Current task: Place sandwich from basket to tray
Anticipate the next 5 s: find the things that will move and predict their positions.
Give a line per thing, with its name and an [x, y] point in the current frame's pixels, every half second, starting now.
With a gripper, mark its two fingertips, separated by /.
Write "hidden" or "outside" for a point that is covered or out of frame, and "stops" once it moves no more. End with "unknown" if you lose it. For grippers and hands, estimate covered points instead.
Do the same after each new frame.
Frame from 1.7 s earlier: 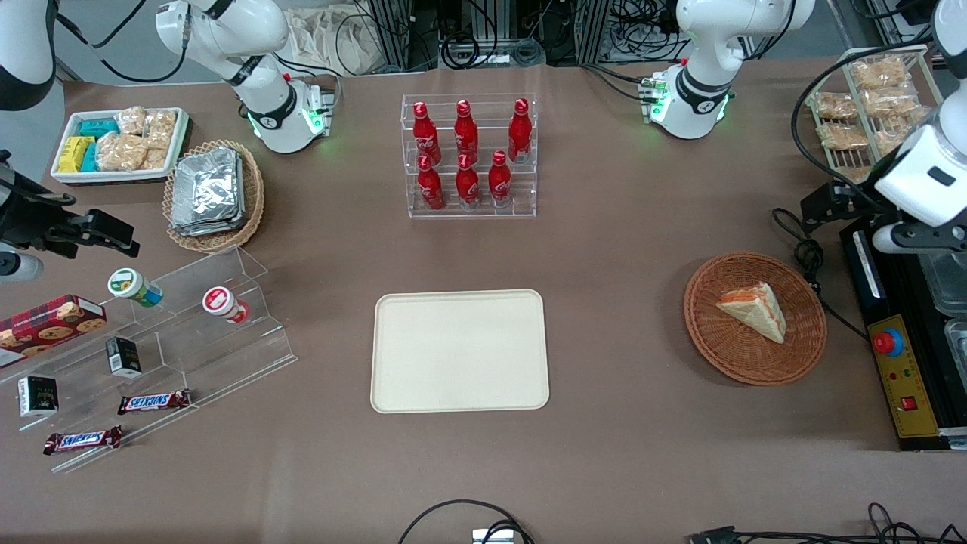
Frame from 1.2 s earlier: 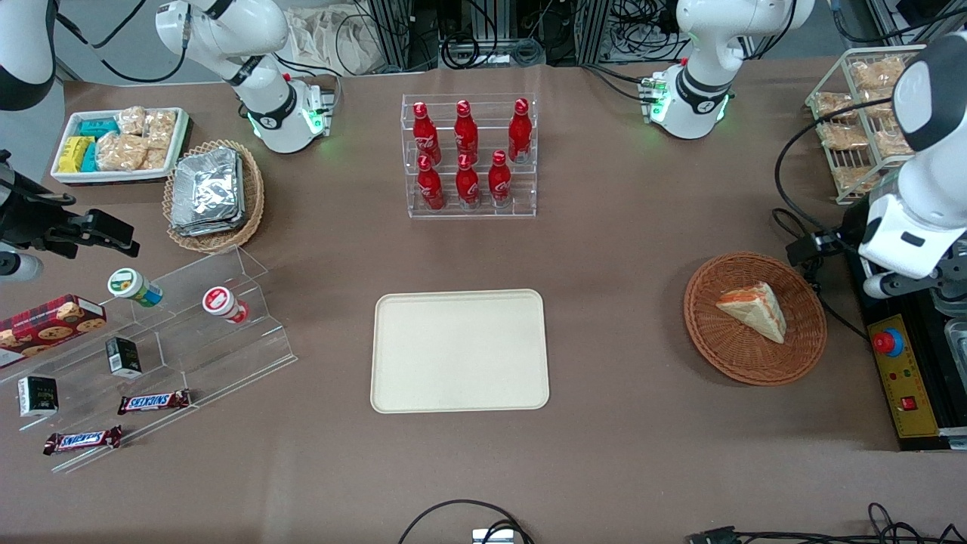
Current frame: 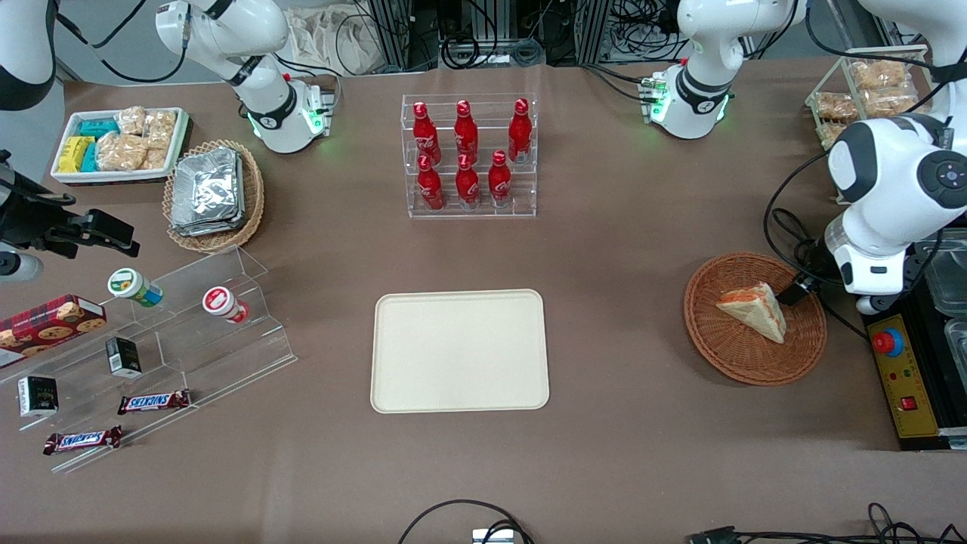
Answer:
triangular sandwich: [757, 310] [757, 310] [757, 310] [757, 310] [757, 310] [761, 308] [750, 311] [707, 321] [657, 331] [602, 338] [557, 342]
gripper: [782, 299]/[811, 269] [767, 309]/[789, 276] [758, 315]/[778, 283] [749, 321]/[768, 289] [746, 319]/[759, 298] [754, 303]/[761, 296] [743, 300]/[752, 296] [711, 304]/[721, 302] [648, 314]/[659, 314] [600, 317]/[611, 318] [552, 324]/[562, 324]

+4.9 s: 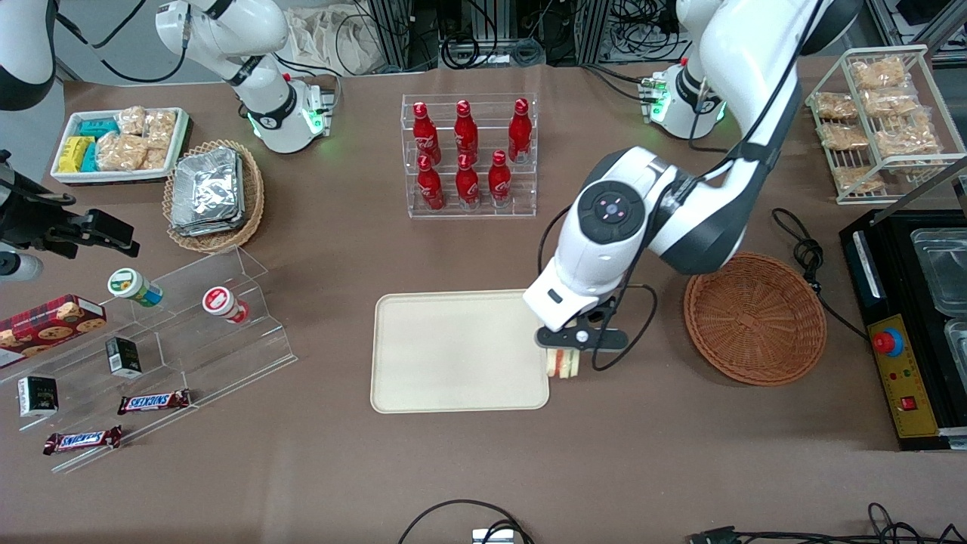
triangular sandwich: [564, 342] [542, 342] [519, 343] stops
gripper: [561, 322]/[571, 323] [535, 324]/[544, 325] [514, 329]/[523, 329] [509, 333]/[517, 333] [509, 333]/[518, 333] [502, 334]/[522, 334] [491, 337]/[531, 335] [500, 347]/[544, 341] [572, 359]/[622, 343] [662, 346]/[718, 329] [736, 319]/[798, 304]

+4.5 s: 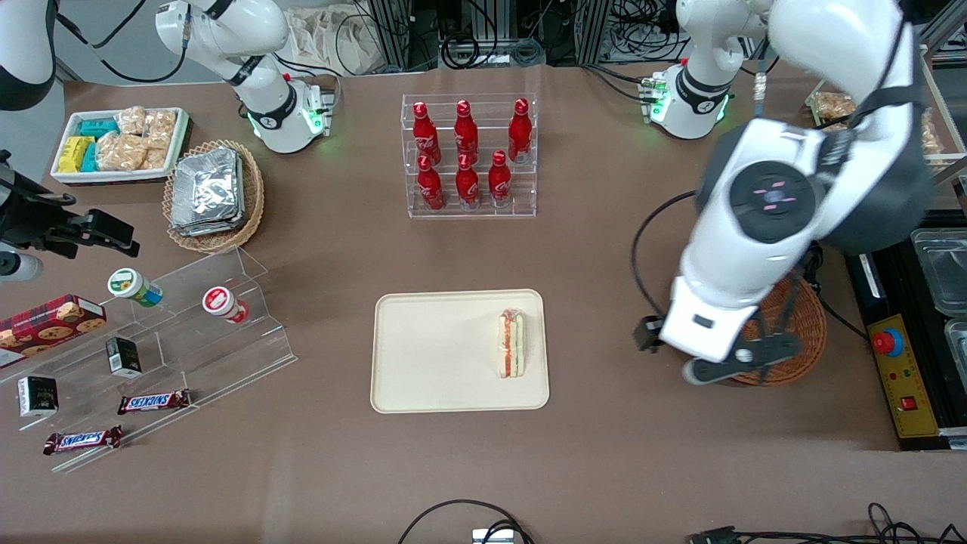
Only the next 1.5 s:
gripper: [655, 347]/[711, 330] [733, 321]/[794, 305] [785, 284]/[849, 274] [849, 218]/[921, 216]

